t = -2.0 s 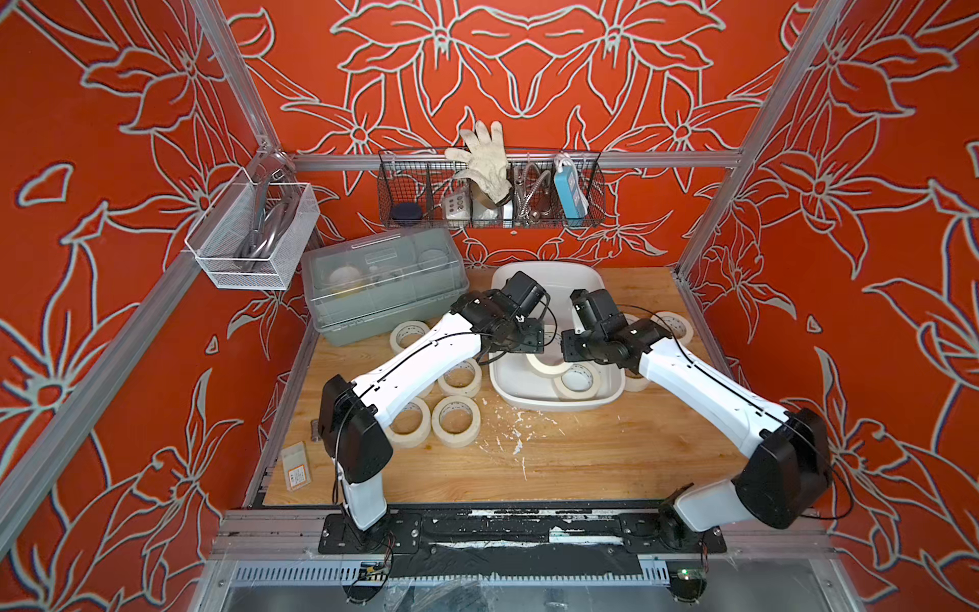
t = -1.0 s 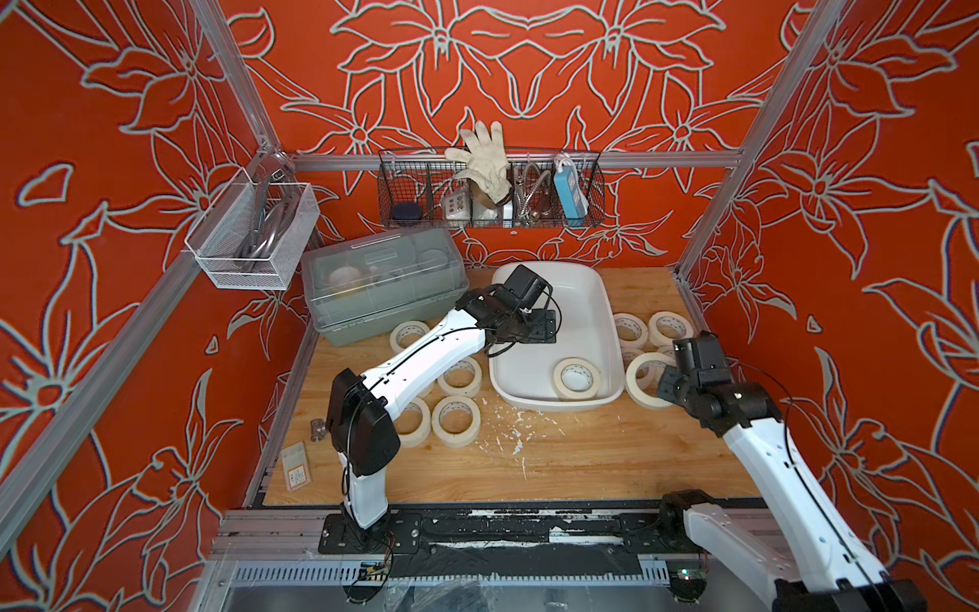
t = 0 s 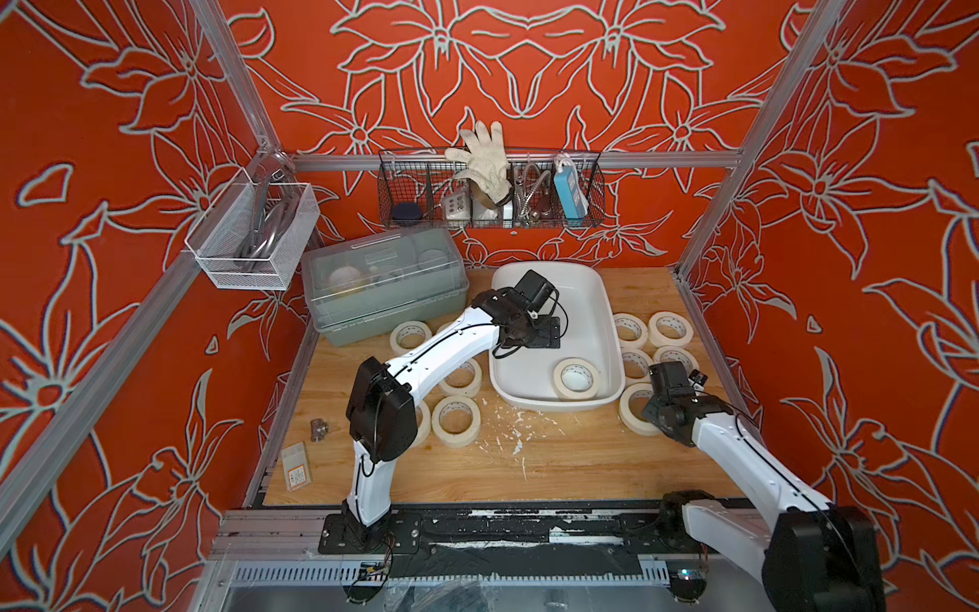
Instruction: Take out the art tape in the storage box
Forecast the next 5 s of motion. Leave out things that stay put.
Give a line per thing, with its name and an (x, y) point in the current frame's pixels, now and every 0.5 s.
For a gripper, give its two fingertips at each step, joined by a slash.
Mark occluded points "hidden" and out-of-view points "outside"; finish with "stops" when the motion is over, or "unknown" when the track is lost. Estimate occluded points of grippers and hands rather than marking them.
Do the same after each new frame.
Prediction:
cream tape roll: (577, 378) (577, 378) (577, 378) (577, 378) (577, 378) (575, 378) (570, 378) (562, 369) (554, 366) stops
robot's left gripper: (522, 339)/(557, 338) (523, 343)/(556, 343) (527, 345)/(560, 345) (541, 358)/(571, 362) (551, 371)/(578, 378) (550, 373)/(567, 377) (553, 372)/(560, 374) (540, 359)/(547, 361) (531, 356)/(539, 358) (522, 357)/(530, 360) (522, 357)/(531, 360)
robot's right gripper: (663, 415)/(671, 421) (657, 417)/(665, 423) (653, 393)/(678, 409) (639, 379)/(664, 391) (630, 383)/(654, 394) (629, 382)/(651, 392) (628, 379)/(650, 389) (618, 370)/(642, 382) (582, 357)/(606, 364) (555, 358)/(577, 361) (559, 360)/(574, 362)

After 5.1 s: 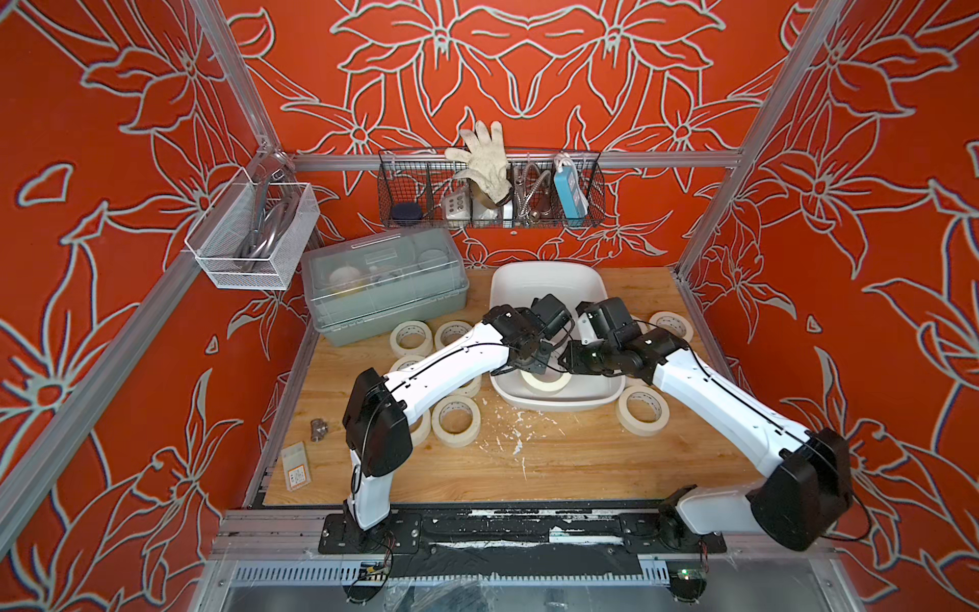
cream tape roll: (546, 369) (557, 367) (605, 355) (665, 369) (705, 409) (696, 410) stops
robot's left gripper: (523, 357)/(531, 360) (513, 345)/(543, 352) (497, 338)/(536, 348) (494, 337)/(534, 347) (497, 340)/(536, 350) (497, 340)/(536, 350) (497, 340)/(536, 350) (489, 332)/(529, 340) (425, 327)/(466, 326) (375, 361)/(414, 354) (363, 372)/(400, 364)
robot's right gripper: (560, 361)/(569, 361) (569, 362)/(576, 362) (616, 354)/(624, 355) (694, 382)/(701, 389) (722, 426)/(726, 435) (709, 427)/(712, 435) (699, 407)/(708, 435) (695, 343)/(713, 372) (665, 317)/(691, 334) (651, 343)/(690, 356) (656, 342)/(696, 353)

